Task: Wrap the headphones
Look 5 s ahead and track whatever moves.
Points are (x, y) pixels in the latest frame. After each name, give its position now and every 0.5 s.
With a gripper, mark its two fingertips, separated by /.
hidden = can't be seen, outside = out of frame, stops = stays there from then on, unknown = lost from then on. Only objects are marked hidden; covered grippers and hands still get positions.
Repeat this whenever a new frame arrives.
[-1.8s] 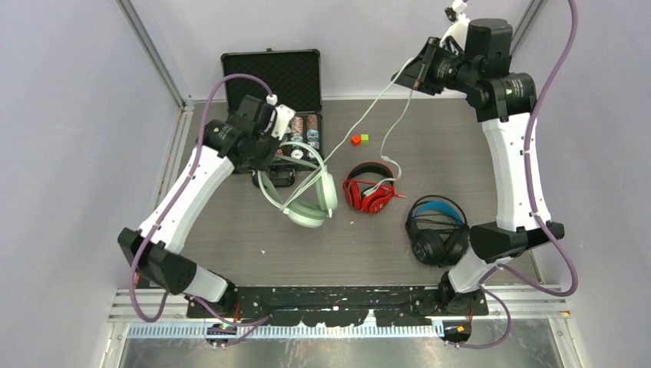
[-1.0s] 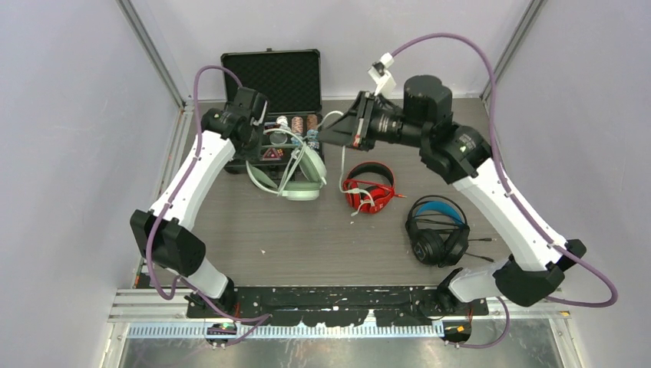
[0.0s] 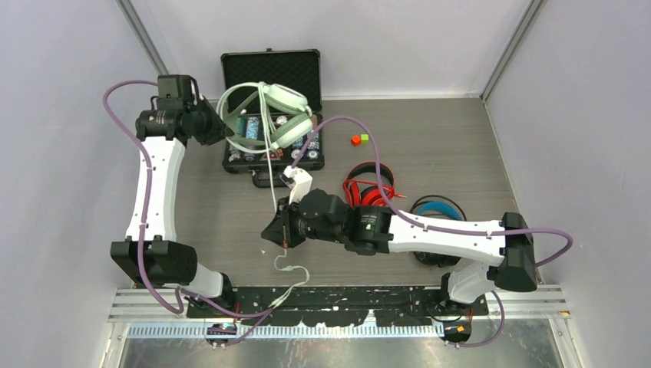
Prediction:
mint green headphones with cable: (269, 117) (274, 112) (275, 96) (275, 83) (278, 84) (278, 82) (280, 83) stops
robot's left gripper: (230, 133)/(231, 132) (236, 128)/(237, 127) (240, 113)/(241, 112) (241, 107)/(242, 106) (243, 108)/(244, 107) (241, 104)/(242, 103) (242, 104)/(243, 103) (240, 104)/(241, 102) (239, 101)/(240, 100) (243, 101)/(244, 100) (244, 102)/(246, 101)
robot's right gripper: (264, 236)/(264, 236) (283, 230)/(284, 230) (281, 217)/(282, 216) (294, 225)/(296, 223) (286, 237)/(290, 234) (281, 234)/(291, 222) (290, 207)/(303, 193) (297, 205)/(310, 187) (281, 221)/(290, 203) (267, 207)/(277, 188) (265, 188)/(276, 170)

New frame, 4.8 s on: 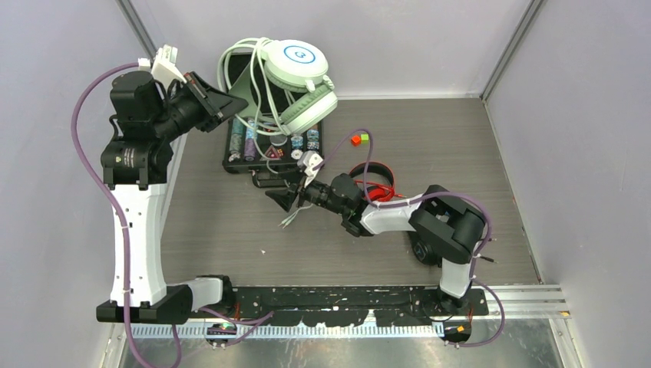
mint green headphones with cable: (284, 84) (285, 84) (285, 84) (275, 75) (271, 72) (274, 76) (287, 102) (290, 144) (298, 174) stops
robot's left gripper: (244, 102)/(245, 101) (245, 101)/(246, 100) (244, 100)/(246, 99) (231, 86)/(233, 85) (201, 88)/(202, 87) (226, 91)/(227, 90) (246, 102)/(247, 102) (249, 124)/(251, 125) (262, 145)/(263, 146) (265, 143)/(266, 145) (265, 135)/(267, 137)
robot's right gripper: (266, 192)/(277, 175) (268, 183)/(278, 166) (260, 188)/(266, 174) (271, 198)/(271, 197) (277, 208)/(277, 208) (293, 185)/(293, 185) (310, 168)/(311, 167) (328, 145)/(328, 145) (326, 138)/(327, 138) (339, 172)/(339, 172) (333, 176)/(333, 177)

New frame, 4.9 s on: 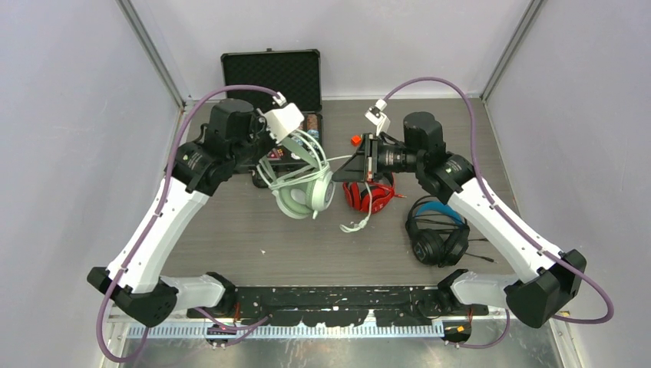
mint green headphones with cable: (299, 179) (296, 179) (292, 176) (297, 162) (303, 148) (309, 139) (313, 137) (317, 136) (320, 135) (323, 134) (324, 132)
robot's left gripper: (266, 136)/(267, 137) (258, 143)/(260, 144) (249, 155)/(251, 155) (254, 155)/(257, 155) (258, 150)/(260, 150) (261, 143)/(263, 142) (266, 143)/(268, 143) (266, 144)/(268, 143) (279, 146)/(280, 146) stops
robot's right gripper: (334, 177)/(334, 177) (318, 173)/(319, 174) (297, 175)/(298, 176) (295, 180)/(298, 181) (296, 188)/(299, 188) (293, 194)/(297, 193) (299, 199)/(303, 197) (302, 198)/(311, 193) (304, 190)/(313, 186) (310, 186)/(324, 182) (309, 180)/(325, 176)

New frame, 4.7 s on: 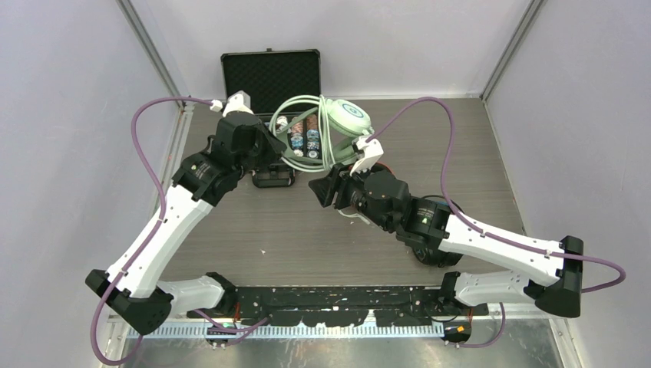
robot's left gripper: (281, 145)/(283, 144) (281, 144)/(283, 143) (282, 145)/(284, 144) (282, 145)/(284, 144) (280, 140)/(282, 139) (274, 137)/(276, 136) (270, 135)/(272, 134) (271, 134)/(273, 133) (273, 132)/(274, 132) (274, 133)/(275, 132) (280, 139)/(281, 139)
robot's right gripper: (311, 183)/(325, 178) (310, 178)/(329, 173) (311, 174)/(329, 168) (315, 175)/(333, 170) (325, 202)/(338, 198) (330, 199)/(337, 210) (342, 185)/(345, 203) (332, 186)/(334, 206) (322, 184)/(324, 203) (324, 189)/(324, 196) (341, 174)/(341, 175)

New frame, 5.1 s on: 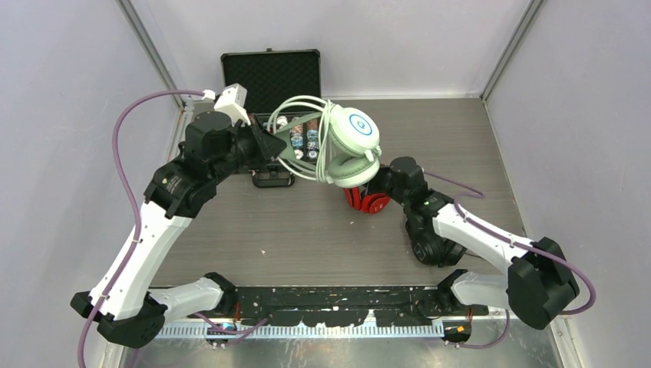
mint green headphones with cable: (332, 142) (333, 173) (325, 206) (309, 222) (296, 229) (287, 235) (286, 236) (289, 235) stops
robot's left gripper: (282, 142)/(284, 142) (289, 162)/(291, 162) (288, 186)/(290, 187) (270, 200)/(272, 201) (262, 206)/(263, 206) (255, 212)/(257, 213) (250, 211)/(259, 219) (265, 200)/(276, 206) (298, 217)/(302, 218) (298, 217)/(304, 220) (289, 157)/(318, 167)
robot's right gripper: (350, 165)/(350, 166) (364, 151)/(364, 151) (355, 155)/(355, 155) (337, 185)/(338, 185) (331, 200)/(331, 200) (321, 209)/(321, 209) (320, 212)/(320, 212) (322, 213)/(322, 213) (323, 211)/(324, 212) (327, 205)/(338, 209) (362, 168)/(386, 174)

